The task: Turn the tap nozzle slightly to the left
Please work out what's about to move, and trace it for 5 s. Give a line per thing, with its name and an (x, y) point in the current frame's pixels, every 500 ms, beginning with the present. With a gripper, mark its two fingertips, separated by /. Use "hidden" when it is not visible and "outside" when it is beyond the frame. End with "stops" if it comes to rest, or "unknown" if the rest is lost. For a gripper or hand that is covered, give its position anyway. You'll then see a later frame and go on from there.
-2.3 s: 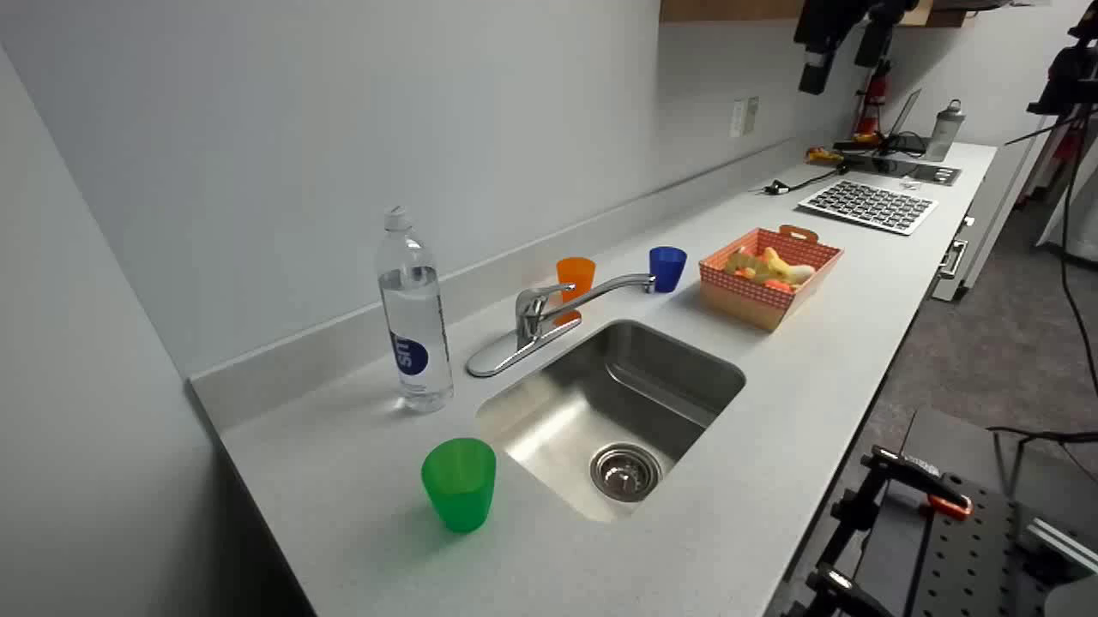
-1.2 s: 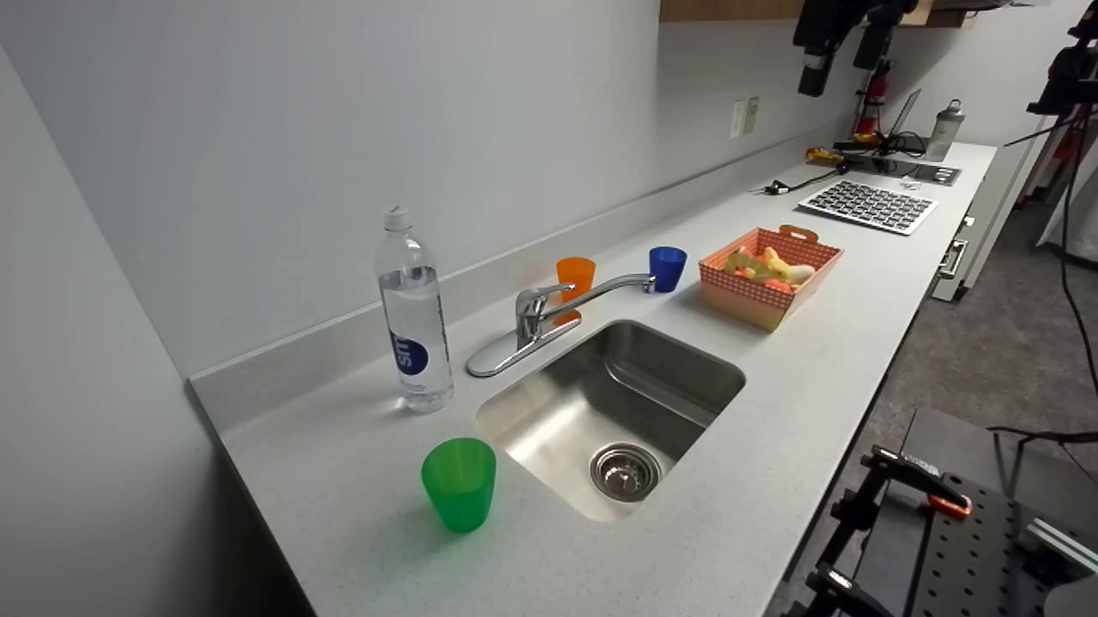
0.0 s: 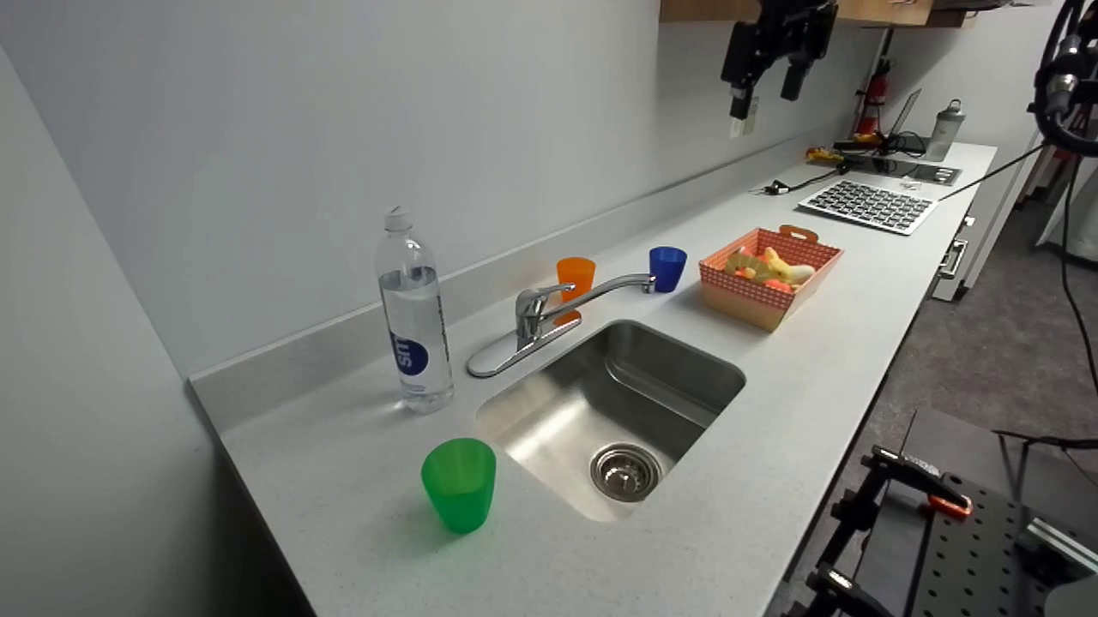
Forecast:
gripper: (787, 96)/(741, 114) (753, 127)/(710, 149) (753, 131)/(711, 153) (723, 162)/(680, 184) (699, 171)/(658, 192) (691, 173)/(653, 193) (689, 176)/(653, 197) (688, 176)/(652, 197) (693, 183)/(658, 205) (678, 198)/(643, 222) (641, 223)/(603, 251)

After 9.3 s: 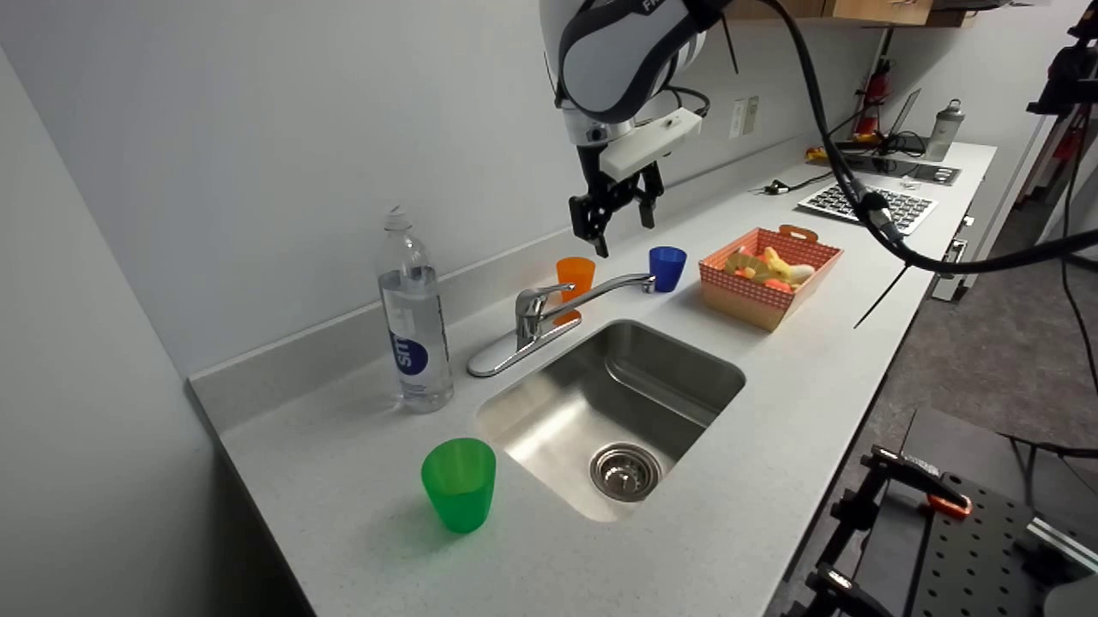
chrome tap nozzle: (600, 293) (600, 293) (600, 293) (600, 293) (600, 293) (600, 293) (599, 297) (595, 306) (586, 313) (579, 317) (572, 322)
gripper: (646, 225)/(605, 252) (646, 233)/(606, 259) (642, 264)/(604, 291) (649, 241)/(609, 262) (657, 239)/(627, 257) (643, 257)/(635, 263) (618, 288)/(617, 288) (612, 301)/(611, 301) (605, 307)/(604, 307) (599, 312)/(599, 312) (595, 320)/(594, 320)

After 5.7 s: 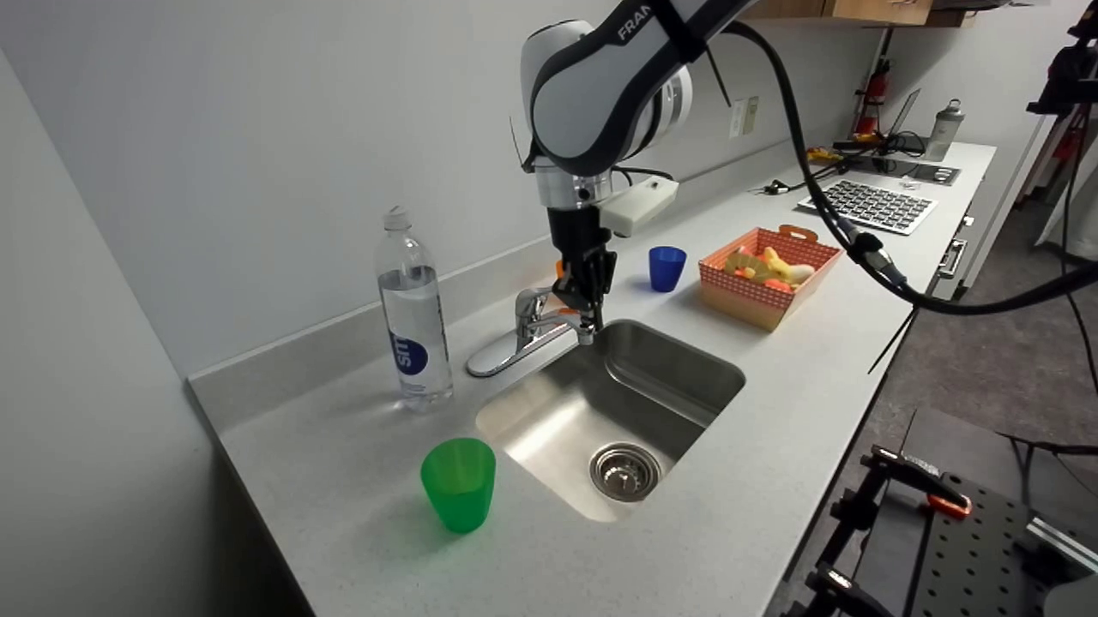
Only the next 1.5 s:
gripper: (595, 327)/(594, 327) (590, 325)/(590, 326) (582, 307)/(582, 307) (573, 259)/(572, 259)

